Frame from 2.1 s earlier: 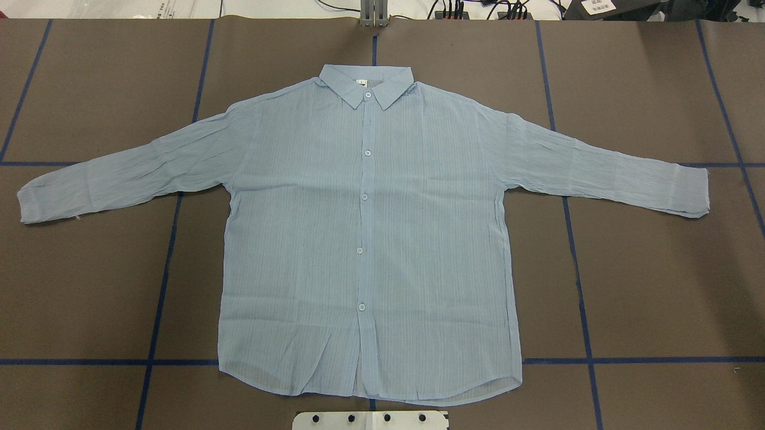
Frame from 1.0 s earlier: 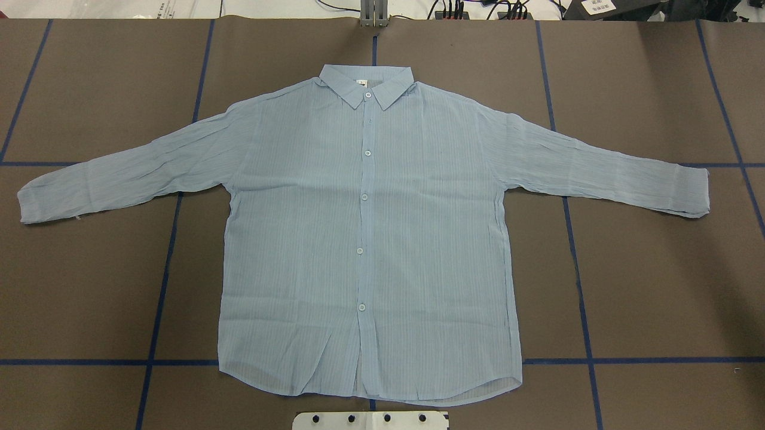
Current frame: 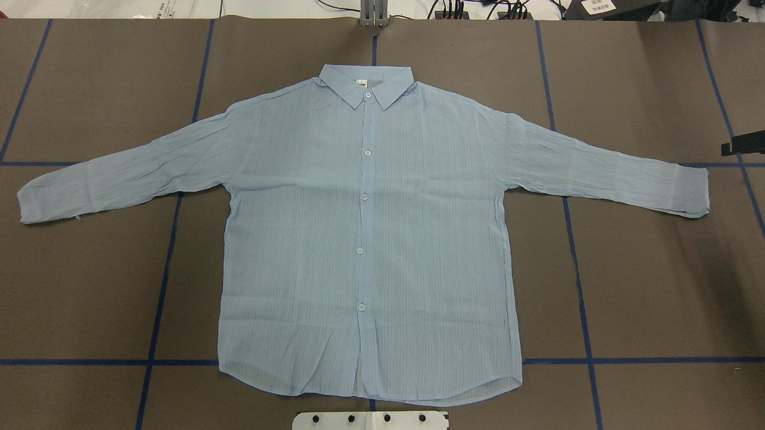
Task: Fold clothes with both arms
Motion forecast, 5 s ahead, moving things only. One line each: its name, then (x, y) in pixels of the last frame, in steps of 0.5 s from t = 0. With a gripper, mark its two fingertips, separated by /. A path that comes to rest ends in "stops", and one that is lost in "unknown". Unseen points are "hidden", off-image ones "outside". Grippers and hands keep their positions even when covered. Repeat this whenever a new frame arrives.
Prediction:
light blue button-up shirt: (368, 231) (368, 231) (368, 231) (369, 231) (370, 230) (366, 230) (357, 229) (351, 230) (346, 234) stops
robot's right gripper: (723, 151)/(764, 151) (690, 173)/(726, 176) (688, 186)/(719, 188) (685, 193)/(715, 195) (694, 192)/(695, 192) (658, 153)/(659, 153) (552, 76)/(552, 76) (439, 81)/(439, 81) (355, 113)/(356, 113) (315, 135)/(331, 138) (355, 101)/(400, 109)

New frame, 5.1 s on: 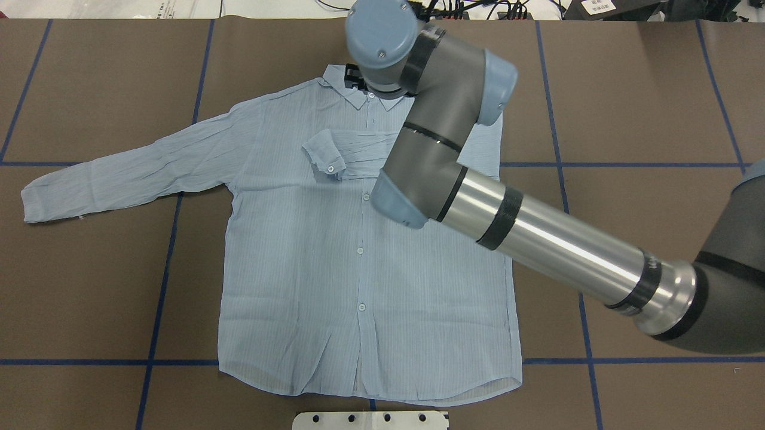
light blue button-up shirt: (342, 237) (342, 237) (342, 237) (342, 237) (342, 237) (342, 237) (342, 237) (343, 237) (345, 237) (350, 237) (359, 237)
robot's left gripper: outside outside outside (4, 191)/(35, 197) (19, 208)/(50, 214) (24, 208)/(54, 214) (28, 210)/(57, 216) (33, 213)/(57, 218) (51, 212)/(54, 213) (84, 176)/(87, 177) (184, 112)/(187, 112)
robot's right gripper: (371, 89)/(417, 96) (521, 48)/(571, 46) (633, 68)/(682, 61) (648, 76)/(697, 69) stops

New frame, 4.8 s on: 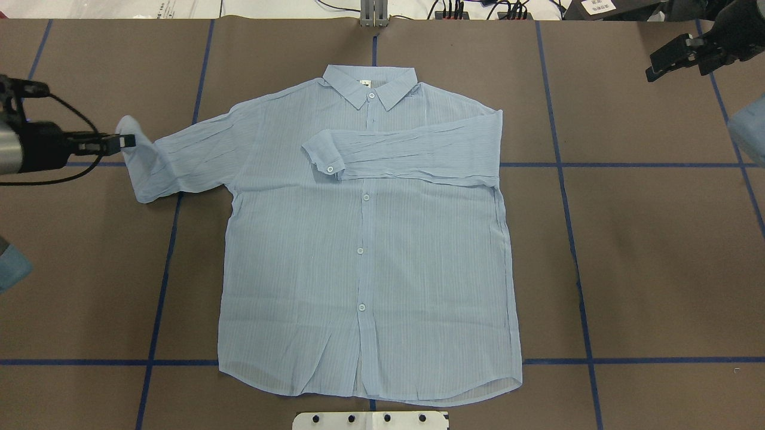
light blue button-up shirt: (355, 237) (365, 239) stops
robot's left gripper: (137, 138)/(139, 138) (278, 101)/(280, 100) (371, 104)/(374, 103) (415, 144)/(433, 141) (383, 166)/(427, 171) (307, 187)/(349, 197) (228, 238)/(272, 247) (203, 325)/(249, 327) (202, 349)/(243, 350) (215, 352)/(234, 352) (216, 359)/(236, 359)
robot's right gripper: (649, 77)/(697, 71) (648, 77)/(697, 71) (648, 77)/(697, 71) (649, 78)/(697, 71) (636, 78)/(686, 76) (564, 133)/(615, 138) (525, 230)/(577, 239) (519, 265)/(571, 274) stops

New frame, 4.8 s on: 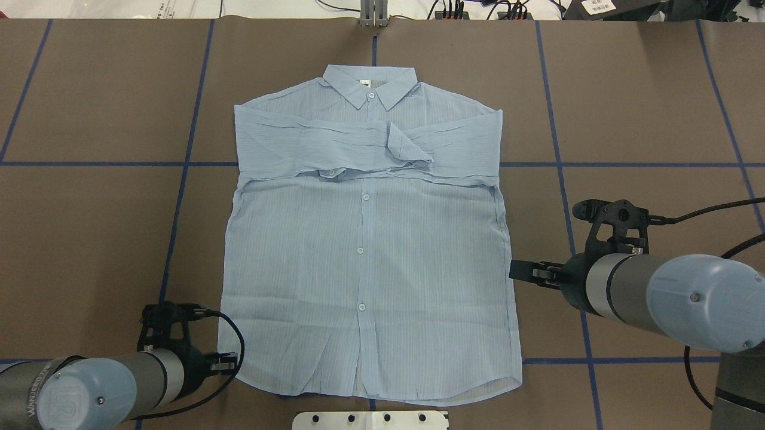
light blue button-up shirt: (369, 242) (369, 242) (369, 242) (369, 242) (369, 242) (369, 242) (369, 242) (369, 242) (370, 242) (376, 251) (374, 277)
robot's left gripper: (216, 357)/(235, 357) (219, 362)/(236, 362) (228, 361)/(228, 361) (236, 359)/(236, 359) (239, 357)/(239, 357) (239, 351)/(239, 351) (238, 348)/(238, 348) (238, 348)/(238, 348) (238, 347)/(238, 347) (237, 350)/(237, 350) (194, 385)/(195, 385)
robot's right gripper: (517, 270)/(569, 278) (517, 271)/(569, 280) (518, 277)/(570, 285) (508, 302)/(558, 313) (509, 343)/(541, 351) (513, 358)/(533, 362) (510, 371)/(529, 374) (512, 381)/(528, 384) (520, 377)/(520, 377) (547, 375)/(547, 375) (579, 389)/(579, 389)

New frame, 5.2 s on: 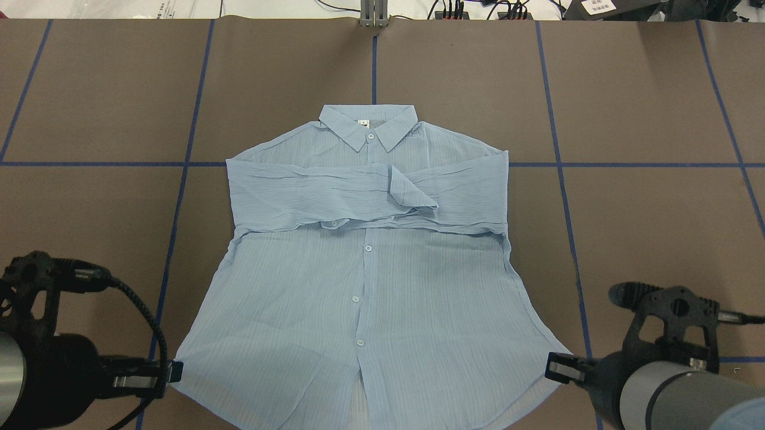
light blue button-up shirt: (369, 291) (375, 253) (374, 215) (374, 197) stops
robot's left gripper: (181, 370)/(181, 370) (230, 257)/(230, 257) (224, 152)/(224, 152) (252, 121)/(253, 122) (254, 123)/(254, 123) (251, 129)/(251, 129) (236, 133)/(259, 139) (205, 185)/(246, 197) (224, 232)/(262, 241) (233, 239)/(264, 246) (247, 241)/(248, 241)
robot's right gripper: (575, 366)/(575, 366) (575, 261)/(575, 261) (547, 151)/(547, 151) (510, 112)/(510, 112) (507, 121)/(507, 121) (508, 139)/(508, 139) (498, 128)/(522, 132) (492, 123)/(538, 130) stops

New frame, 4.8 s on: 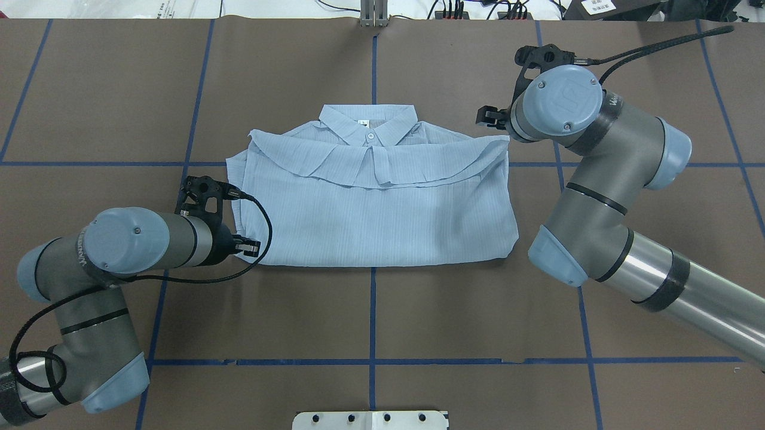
light blue button-up shirt: (373, 197) (365, 192) (304, 181) (282, 175) (272, 171) (262, 166) (259, 165) (259, 165) (259, 165) (261, 166) (296, 174)
robot's left gripper: (248, 242)/(252, 243) (224, 220)/(224, 220) (151, 129)/(152, 129) (171, 62)/(171, 62) (177, 46)/(184, 49) (155, 46)/(193, 63) (153, 47)/(193, 64) stops
robot's right gripper: (492, 124)/(538, 131) (490, 124)/(536, 131) (485, 125)/(531, 133) (477, 128)/(523, 136) (450, 133)/(495, 145) (373, 118)/(408, 143) (342, 130)/(372, 157) (342, 136)/(368, 159) (348, 142)/(362, 154) (358, 153)/(359, 153) (402, 179)/(403, 179)

